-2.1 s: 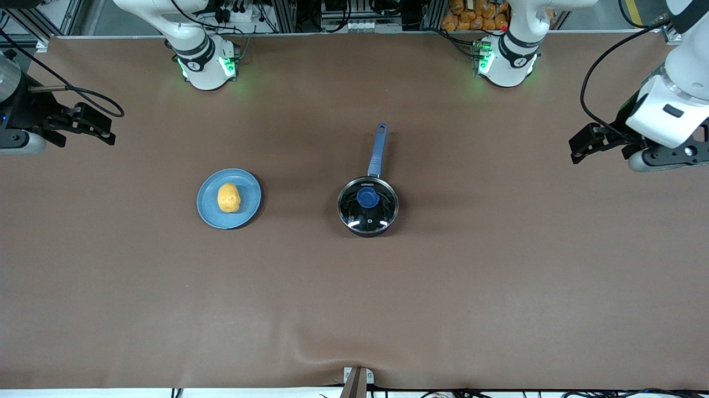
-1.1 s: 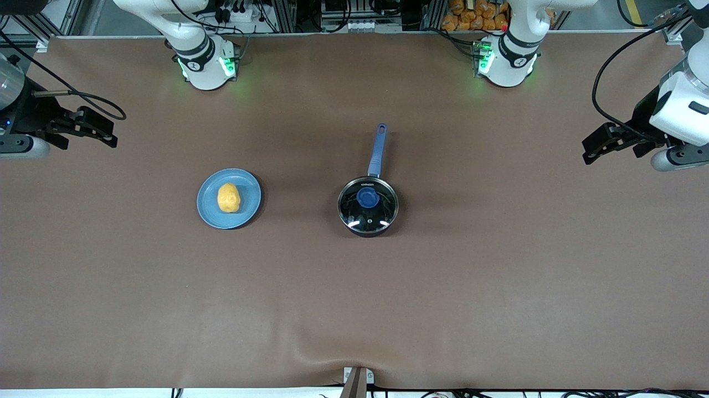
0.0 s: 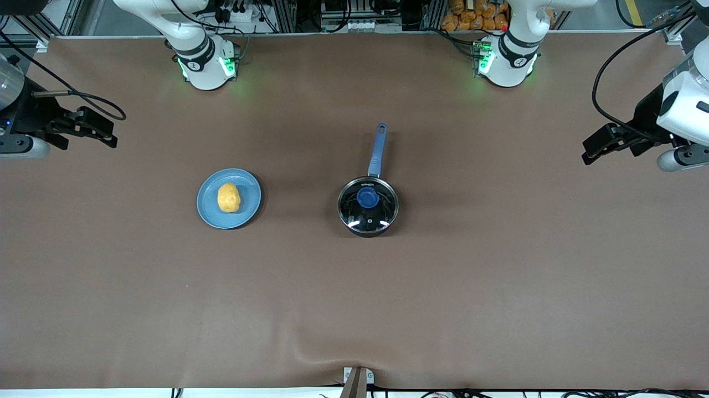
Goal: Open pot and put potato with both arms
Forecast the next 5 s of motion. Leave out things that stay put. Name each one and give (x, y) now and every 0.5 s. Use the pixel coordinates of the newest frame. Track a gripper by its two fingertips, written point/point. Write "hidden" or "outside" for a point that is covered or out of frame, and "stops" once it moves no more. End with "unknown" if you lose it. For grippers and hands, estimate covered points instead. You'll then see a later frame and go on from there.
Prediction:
glass lid with blue knob: (368, 205) (368, 205) (368, 205) (368, 205) (368, 205) (368, 205) (368, 205) (369, 204) (378, 204) (387, 204) (406, 207)
robot's left gripper: (587, 161)/(630, 153) (587, 161)/(631, 152) (587, 161)/(630, 152) (584, 162)/(627, 154) (553, 169)/(592, 162) (447, 182)/(484, 172) (379, 199)/(410, 188) (352, 200)/(381, 189) (353, 201)/(381, 190) (357, 201)/(375, 193) (393, 196)/(412, 188)
robot's right gripper: (69, 145)/(114, 144) (69, 146)/(114, 144) (71, 147)/(115, 145) (72, 149)/(117, 147) (72, 149)/(117, 147) (74, 150)/(118, 149) (75, 152)/(119, 150) (75, 152)/(119, 150) (76, 152)/(120, 150) (76, 153)/(120, 151) (97, 157)/(138, 154)

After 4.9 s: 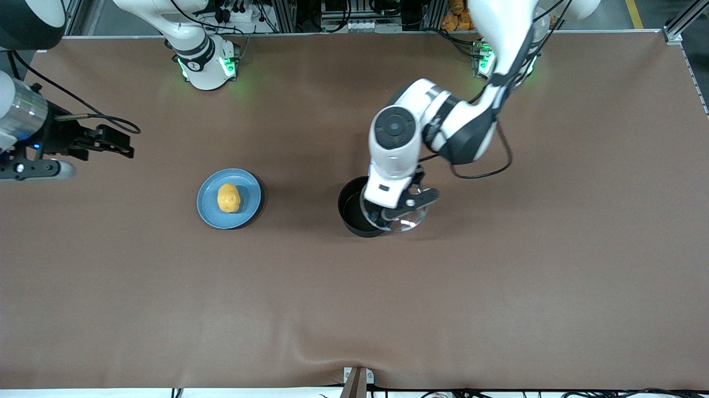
glass lid with blue knob: (394, 203) (477, 226) (546, 223) (534, 231) (524, 225) (513, 219) (503, 213) stops
yellow potato: (228, 198) (228, 198) (228, 198) (228, 198) (228, 199) (228, 199) (228, 200) (275, 202) (343, 205) (372, 203) (373, 203)
robot's left gripper: (384, 197)/(404, 188) (473, 219)/(493, 211) (540, 218)/(560, 208) (528, 226)/(546, 218) (502, 210)/(518, 203) (497, 208)/(522, 201) (517, 214)/(549, 203) (576, 208)/(615, 196) (604, 171)/(650, 160) (612, 164)/(660, 157) (582, 159)/(629, 157)
robot's right gripper: (90, 156)/(131, 154) (137, 168)/(172, 167) (172, 184)/(203, 184) (197, 189)/(227, 188) (208, 199)/(236, 198) (218, 199)/(240, 197) (217, 201)/(237, 200) (260, 200)/(283, 200) (336, 207)/(359, 207) (358, 206)/(379, 205) (361, 202)/(381, 202)

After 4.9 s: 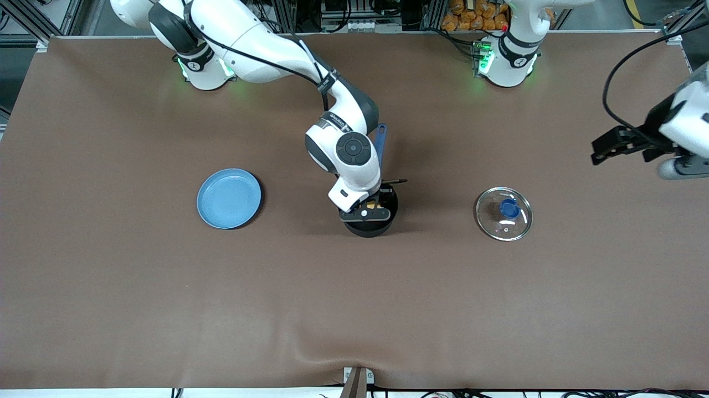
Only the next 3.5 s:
robot's left gripper: (595, 161)/(642, 157) (578, 156)/(625, 154) stops
robot's right gripper: (359, 204)/(379, 204) (361, 202)/(381, 202) (363, 205)/(383, 205) (354, 206)/(383, 207) (353, 200)/(385, 202) (299, 214)/(336, 218) (194, 218)/(231, 225) (120, 200)/(161, 206)

